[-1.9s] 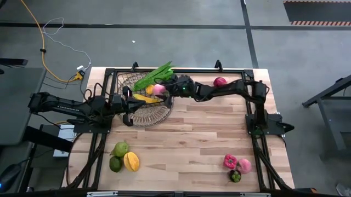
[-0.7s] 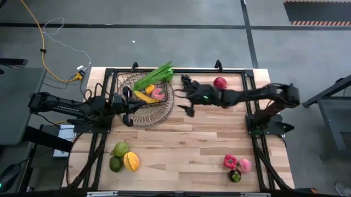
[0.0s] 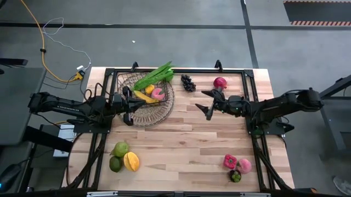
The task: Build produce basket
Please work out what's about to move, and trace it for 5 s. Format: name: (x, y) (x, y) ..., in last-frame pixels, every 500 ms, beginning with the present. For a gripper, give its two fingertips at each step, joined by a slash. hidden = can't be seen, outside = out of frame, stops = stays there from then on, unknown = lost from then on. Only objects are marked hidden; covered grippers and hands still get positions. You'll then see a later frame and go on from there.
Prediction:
robot's right gripper: (195, 104)/(201, 92) (194, 97)/(202, 91) (193, 94)/(201, 89) (192, 92)/(198, 89) (195, 90)/(197, 90) (197, 91)/(197, 91) (195, 93)/(195, 93) (194, 90)/(198, 88) stops

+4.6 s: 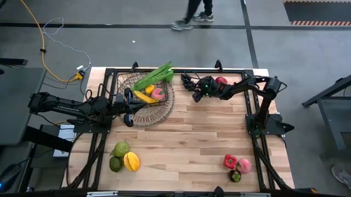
dark grape bunch: (188, 83) (188, 83) (189, 83) (187, 89) (186, 100) (189, 108) (194, 116) stops
robot's right gripper: (194, 91)/(197, 88) (193, 89)/(195, 88) (194, 89)/(194, 89) (192, 90)/(192, 90) (192, 95)/(192, 95) (192, 95)/(192, 95) (194, 101)/(194, 101) (205, 118)/(208, 113) (207, 127)/(212, 122) (202, 128)/(207, 124) (202, 124)/(206, 121)

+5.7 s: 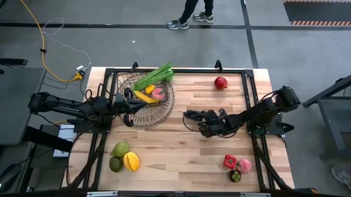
dark grape bunch: (195, 115) (195, 117) (193, 115) (192, 114) (187, 106) (181, 97) (169, 90) (156, 89) (161, 96) (157, 98) (153, 100)
yellow banana: (145, 97) (145, 97) (145, 97) (145, 97) (145, 97) (145, 97) (145, 97) (145, 97) (144, 97) (142, 96) (135, 91)
robot's left gripper: (147, 103)/(147, 103) (147, 103)/(147, 103) (147, 103)/(147, 103) (147, 103)/(147, 103) (145, 100)/(145, 100) (144, 95)/(144, 95) stops
robot's right gripper: (205, 118)/(205, 118) (204, 116)/(204, 116) (204, 116)/(204, 116) (196, 110)/(196, 110) (194, 103)/(194, 103) (188, 95)/(188, 95) (171, 81)/(171, 81) (158, 81)/(158, 81) (163, 87)/(163, 87) (163, 87)/(164, 85) (178, 90)/(181, 83)

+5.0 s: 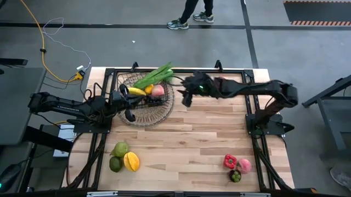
robot's left gripper: (145, 96)/(145, 96) (145, 97)/(145, 97) (145, 97)/(145, 97) (145, 97)/(145, 97) (145, 97)/(145, 97) (145, 97)/(145, 97) (145, 97)/(145, 97) (145, 97)/(145, 97) (145, 97)/(145, 99) (150, 97)/(151, 110) (156, 114)/(153, 129)
robot's right gripper: (178, 90)/(181, 83) (195, 100)/(197, 93) (197, 101)/(199, 95) (197, 101)/(199, 95) (197, 101)/(199, 95) (197, 101)/(200, 94) (203, 100)/(205, 94) (212, 97)/(214, 91) stops

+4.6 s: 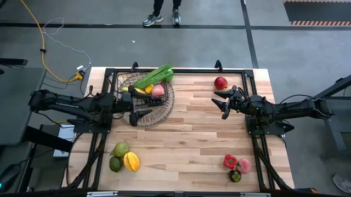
yellow star fruit: (131, 161) (131, 161) (131, 161) (132, 161) (133, 160) (135, 158) (146, 149) (165, 129) (157, 95) (148, 90) (140, 92)
robot's left gripper: (151, 96)/(153, 110) (155, 121)/(152, 136) (147, 149)/(139, 163) (138, 158)/(128, 167) (137, 157)/(128, 163) (135, 156)/(133, 157) (145, 148)/(144, 148) (161, 128)/(161, 128) (154, 97)/(154, 97) (145, 89)/(145, 89) (136, 94)/(136, 95)

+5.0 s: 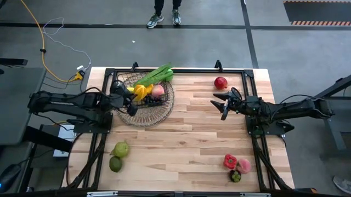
yellow star fruit: (140, 92) (137, 95) (136, 92) (136, 97) stops
robot's left gripper: (136, 94)/(136, 95) (134, 97)/(134, 98) (132, 94)/(133, 94) (130, 95)/(133, 99) (143, 85)/(146, 90) (151, 101)/(151, 108) (150, 100)/(150, 107) stops
robot's right gripper: (211, 100)/(213, 95) (211, 99)/(214, 94) (211, 98)/(214, 92) (211, 98)/(214, 92) (211, 98)/(214, 92) (211, 99)/(213, 93) (211, 100)/(213, 94) (210, 118)/(210, 112) (230, 147)/(233, 141) (233, 164)/(238, 158) (231, 163)/(237, 158)

